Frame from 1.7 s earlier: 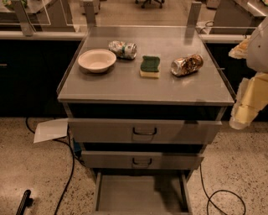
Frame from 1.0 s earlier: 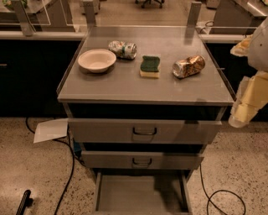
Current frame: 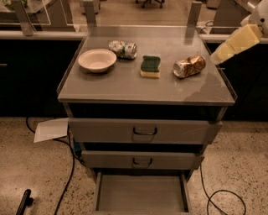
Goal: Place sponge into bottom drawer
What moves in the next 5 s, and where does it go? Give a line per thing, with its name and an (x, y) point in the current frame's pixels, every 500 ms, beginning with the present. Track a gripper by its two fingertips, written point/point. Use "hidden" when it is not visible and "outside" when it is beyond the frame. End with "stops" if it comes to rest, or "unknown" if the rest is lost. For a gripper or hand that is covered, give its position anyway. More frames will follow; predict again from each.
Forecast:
robot gripper: (213, 60)/(242, 24) (217, 55)/(247, 21) (206, 55)/(239, 25) (175, 56)/(204, 30) (154, 58)/(182, 34) (144, 60)/(172, 38) (143, 63)/(172, 43) (140, 65)/(170, 48) (137, 65)/(166, 51) (135, 68)/(164, 55) (134, 75)/(164, 62)

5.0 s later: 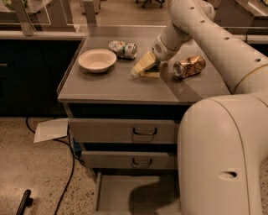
green and yellow sponge: (150, 67) (152, 65) (153, 64) (155, 63) (163, 59) (170, 64) (178, 75) (184, 87) (188, 94) (183, 104) (179, 125)
robot gripper: (134, 75)/(164, 62) (139, 73)/(160, 63) (142, 71)/(158, 64) (145, 69)/(158, 62) (153, 66)/(165, 58) (161, 72)/(172, 63) (170, 85)/(179, 73) (178, 98)/(186, 83) (183, 105)/(189, 90) (179, 116)/(185, 100) (177, 139)/(183, 121)

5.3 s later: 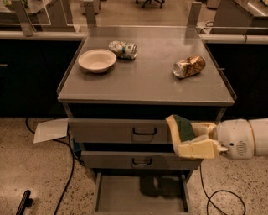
green and yellow sponge: (183, 137) (183, 151) (181, 159) (179, 164) (173, 184) (166, 196) (159, 203) (158, 203) (156, 198) (152, 194) (150, 194)
robot gripper: (178, 152)/(186, 133) (174, 165)/(187, 147) (171, 172)/(185, 155) (168, 176)/(183, 159) (163, 193)/(177, 180) (156, 205)/(170, 193) (149, 211)/(162, 200) (148, 210)/(161, 200) (146, 205)/(158, 195) (143, 198)/(154, 191) (142, 196)/(152, 191)

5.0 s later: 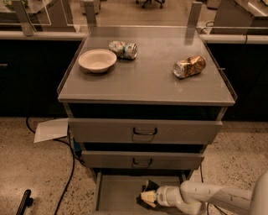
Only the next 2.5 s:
green and yellow sponge: (150, 194) (150, 196) (149, 197) (149, 197) (148, 197) (147, 200)
robot gripper: (142, 196)/(152, 191) (141, 197)/(152, 193) (141, 198)/(152, 194) (141, 198)/(152, 194) (139, 198)/(153, 194) (136, 197)/(160, 192)

